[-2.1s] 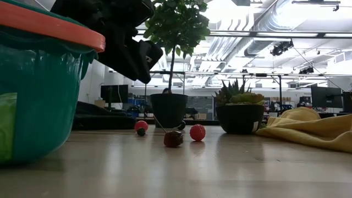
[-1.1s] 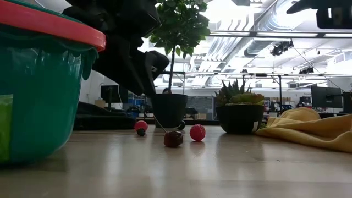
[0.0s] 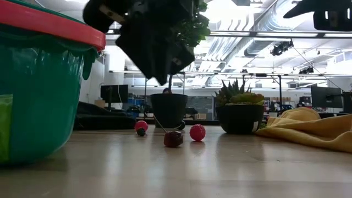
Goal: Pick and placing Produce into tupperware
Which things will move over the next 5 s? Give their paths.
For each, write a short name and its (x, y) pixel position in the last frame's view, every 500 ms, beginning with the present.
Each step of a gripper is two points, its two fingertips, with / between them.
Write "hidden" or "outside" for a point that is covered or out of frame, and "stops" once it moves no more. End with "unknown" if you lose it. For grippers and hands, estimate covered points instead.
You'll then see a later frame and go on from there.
robot's left gripper: (164, 73)/(154, 67) (158, 82)/(149, 76) (158, 85)/(150, 78) (158, 91)/(152, 85) (167, 86)/(163, 77) (184, 70)/(181, 60) (183, 84)/(181, 75) (164, 97)/(160, 89) (170, 96)/(164, 89) (161, 111)/(155, 105) (164, 113)/(158, 108)
robot's right gripper: outside/(286, 18) outside/(307, 14) (307, 4)/(310, 20) (308, 5)/(310, 21) (308, 6)/(310, 22) (308, 6)/(310, 22) outside/(316, 9) outside/(315, 11) outside/(315, 11) outside/(312, 12) outside/(312, 12)

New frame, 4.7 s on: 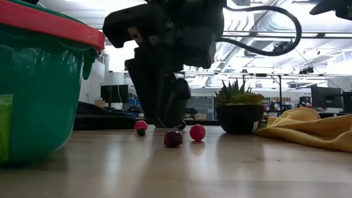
dark red cherry with stem: (173, 139) (173, 139) (173, 139) (173, 139) (173, 139) (172, 139) (165, 138) (162, 138) hidden hidden hidden
robot's left gripper: (162, 114)/(156, 108) (163, 113)/(157, 107) (162, 113)/(157, 106) (159, 119)/(153, 113) (164, 119)/(158, 113) (163, 118)/(159, 114) (161, 117)/(161, 116) (161, 116)/(161, 116) (167, 101)/(167, 101) (181, 16)/(181, 16) outside

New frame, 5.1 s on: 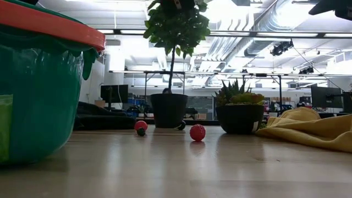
robot's left gripper: outside outside (29, 20)/(29, 20) outside outside outside outside outside outside outside outside
robot's right gripper: outside/(311, 12) outside/(309, 9) outside/(293, 4) outside outside outside/(277, 0) outside (235, 21)/(240, 34) (203, 28)/(214, 38) (188, 62)/(205, 69) (180, 81)/(204, 88)

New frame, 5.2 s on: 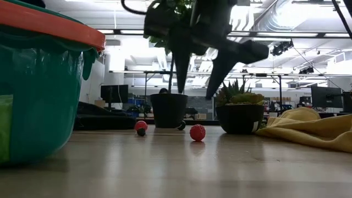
red raspberry: (197, 133) (197, 133) (197, 133) (197, 133) (197, 133) (197, 133) (197, 133) (197, 133) (195, 133) (171, 108) hidden
robot's right gripper: (184, 95)/(208, 100) (186, 116)/(212, 120) (186, 126)/(211, 129) (186, 132)/(211, 134) (186, 137)/(211, 138) (190, 137)/(207, 138) (190, 137)/(207, 138) (192, 137)/(205, 138) (191, 137)/(202, 138) (170, 116)/(180, 118) (141, 77)/(151, 80)

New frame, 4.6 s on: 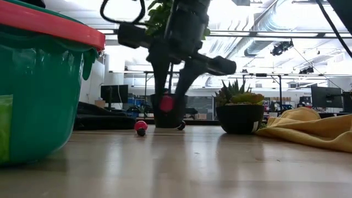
robot's right gripper: (163, 107)/(173, 110) (136, 67)/(145, 72) (117, 23)/(125, 29) outside outside outside outside outside stops

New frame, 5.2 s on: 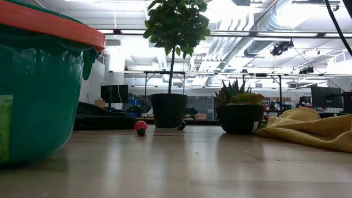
robot's left gripper: outside outside outside outside outside outside outside (18, 41)/outside (28, 49)/(1, 29) (13, 48)/outside outside
robot's right gripper: outside outside outside outside outside outside outside/(244, 5) outside/(262, 6) outside/(270, 4) outside/(271, 0) outside/(272, 1)

